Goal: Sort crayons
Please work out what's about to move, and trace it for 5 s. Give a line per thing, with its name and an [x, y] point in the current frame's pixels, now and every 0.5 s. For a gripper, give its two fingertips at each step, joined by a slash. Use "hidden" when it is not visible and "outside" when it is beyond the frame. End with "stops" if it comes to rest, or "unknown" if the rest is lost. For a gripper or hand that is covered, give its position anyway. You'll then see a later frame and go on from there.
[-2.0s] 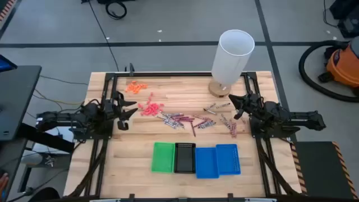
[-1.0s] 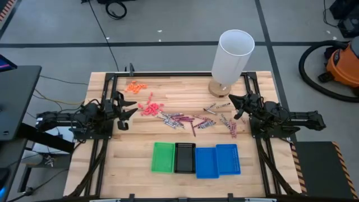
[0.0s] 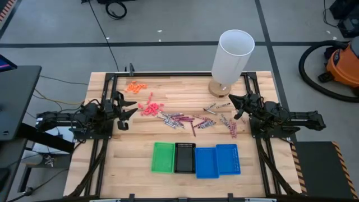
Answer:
robot's left gripper: [137, 103]/[138, 109] [137, 103]/[138, 109] [137, 103]/[137, 109] [137, 103]/[137, 108] [137, 101]/[138, 106] [145, 97]/[146, 102] [150, 101]/[152, 105] [151, 102]/[152, 108] [151, 103]/[152, 109] [156, 112]/[156, 118] [157, 119]/[158, 125]
robot's right gripper: [229, 95]/[229, 95] [229, 95]/[229, 95] [229, 95]/[229, 95] [231, 93]/[231, 92] [232, 92]/[232, 91] [223, 92]/[223, 92] [203, 95]/[204, 94] [189, 100]/[189, 99] [186, 103]/[186, 103] [180, 110]/[180, 110] [177, 115]/[178, 112]

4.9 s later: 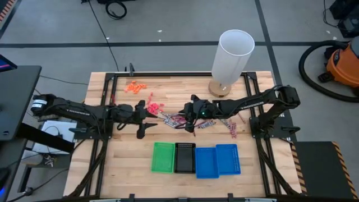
robot's left gripper: [157, 118]/[157, 124] [158, 125]/[158, 131] [156, 126]/[155, 132] [155, 123]/[156, 129] [154, 121]/[155, 126] [154, 121]/[155, 127] stops
robot's right gripper: [178, 115]/[179, 112] [177, 114]/[177, 112] [178, 115]/[179, 112] [179, 111]/[180, 108] [178, 110]/[178, 108] [178, 114]/[179, 110] [186, 116]/[186, 112] [203, 113]/[203, 109] [215, 110]/[215, 106] [218, 108]/[219, 105] [218, 109]/[219, 106]

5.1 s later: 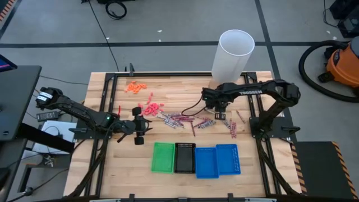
gray crayon: [223, 105] [223, 105] hidden hidden hidden hidden hidden hidden [203, 153] [204, 158] [203, 163]
robot's right gripper: [219, 109]/[219, 106] [221, 107]/[221, 104] [223, 108]/[223, 104] [223, 109]/[223, 107] [221, 109]/[221, 108] [214, 108]/[214, 107] [205, 116]/[205, 115] [201, 135]/[201, 134] [202, 151]/[203, 150] [206, 162]/[207, 162] [205, 164]/[207, 162]

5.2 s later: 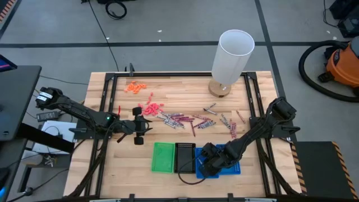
robot's right gripper: [205, 164]/[207, 162] [203, 154]/[204, 152] [200, 148]/[202, 145] [199, 138]/[200, 136] [202, 125]/[203, 122] [206, 112]/[207, 110] [212, 107]/[212, 104] [211, 108]/[210, 103] [212, 109]/[211, 104] stops

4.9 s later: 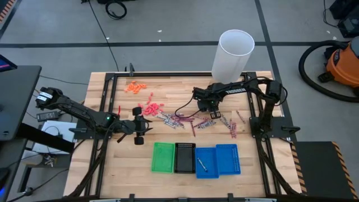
robot's left gripper: [152, 122]/[152, 128] [152, 122]/[152, 128] [152, 122]/[153, 128] [153, 122]/[153, 128] [157, 119]/[157, 125] [159, 112]/[160, 118] [160, 108]/[161, 114] [161, 110]/[162, 116] [162, 118]/[162, 125] stops
robot's right gripper: [211, 109]/[211, 106] [212, 108]/[211, 107] [208, 108]/[208, 107] [201, 115]/[201, 114] [200, 127]/[200, 125] [202, 137]/[202, 135] [202, 145]/[203, 143] [200, 160]/[201, 158] [203, 164]/[204, 162] [203, 162]/[205, 160] [204, 161]/[207, 159]

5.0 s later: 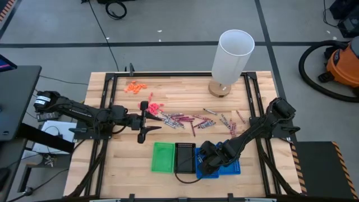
robot's left gripper: [162, 121]/[161, 127] [162, 124]/[160, 130] [158, 127]/[157, 133] stops
robot's right gripper: [204, 161]/[207, 159] [204, 145]/[206, 142] [202, 134]/[204, 130] [202, 117]/[204, 114] [207, 106]/[208, 103] [212, 104]/[214, 101] [208, 111]/[209, 109] [207, 113]/[208, 111] [208, 112]/[208, 111] [200, 111]/[200, 110] [192, 119]/[192, 118]

